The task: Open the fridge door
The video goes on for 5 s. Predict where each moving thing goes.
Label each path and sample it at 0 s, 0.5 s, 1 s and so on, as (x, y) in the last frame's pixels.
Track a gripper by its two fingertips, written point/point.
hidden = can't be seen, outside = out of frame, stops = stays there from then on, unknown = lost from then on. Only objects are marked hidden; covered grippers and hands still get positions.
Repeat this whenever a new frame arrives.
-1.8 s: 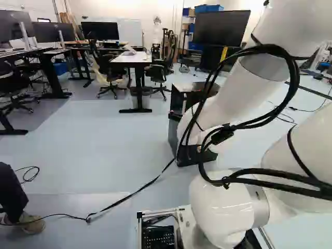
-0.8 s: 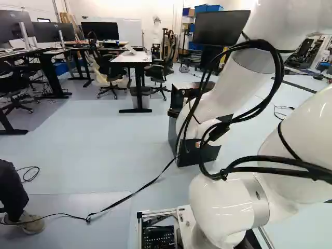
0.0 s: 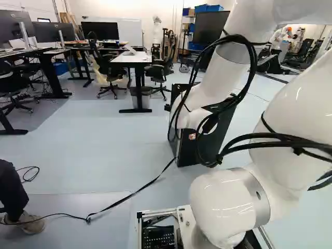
robot gripper: (199, 96)/(213, 106) (197, 94)/(210, 105) (195, 92)/(206, 106) (192, 93)/(202, 108) (190, 94)/(199, 110) (187, 96)/(196, 113) (184, 98)/(195, 115) (183, 102)/(193, 118) stops

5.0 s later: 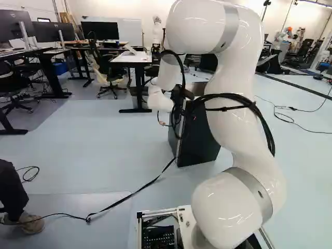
black mini fridge door: (205, 132) (205, 132) (205, 132) (205, 132) (205, 132) (206, 133) (207, 135) (212, 138) (220, 143) (225, 145) (228, 146)
black strap with cord: (130, 196) (130, 196) (130, 196) (130, 196) (130, 196) (130, 196) (130, 196) (130, 196) (131, 195) (132, 199) (134, 203)
robot gripper: (183, 103)/(195, 118) (184, 103)/(195, 117) (184, 102)/(195, 117) (185, 102)/(196, 116) (186, 102)/(197, 116) (190, 103)/(201, 119) (195, 106)/(206, 123) (204, 116)/(214, 133) (215, 129)/(221, 148) (223, 138)/(226, 157) (228, 140)/(232, 160)

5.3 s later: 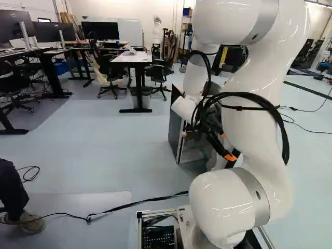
black mini fridge door: (228, 146) (228, 146) (228, 146) (228, 146) (228, 146) (229, 147) (230, 147) (234, 147) (241, 148) (245, 148) (247, 147)
black strap with cord: (134, 203) (134, 203) (134, 203) (134, 203) (134, 203) (134, 203) (134, 203) (138, 208) (143, 211) (148, 212) (151, 214)
robot gripper: (228, 139)/(236, 159) (223, 132)/(230, 151) (219, 123)/(224, 142) (217, 118)/(222, 137) (217, 119)/(221, 138) (223, 118)/(227, 136) (230, 118)/(234, 135) (242, 117)/(245, 134) (255, 116)/(258, 133) (261, 115)/(265, 132) (265, 114)/(269, 131)

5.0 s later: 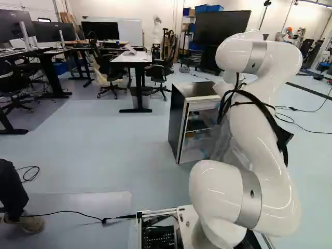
robot gripper: (265, 114)/(269, 131) (255, 114)/(258, 130) (244, 109)/(247, 127) (238, 106)/(242, 122) (232, 103)/(237, 118) (229, 100)/(235, 115) (226, 99)/(235, 113) (225, 98)/(235, 110) (224, 95)/(236, 107) (219, 94)/(234, 104) (213, 95)/(228, 104)

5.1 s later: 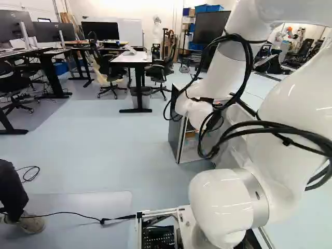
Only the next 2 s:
robot gripper: (211, 95)/(227, 104) (205, 99)/(223, 106) (200, 104)/(219, 109) (197, 107)/(216, 110) (196, 108)/(216, 111)

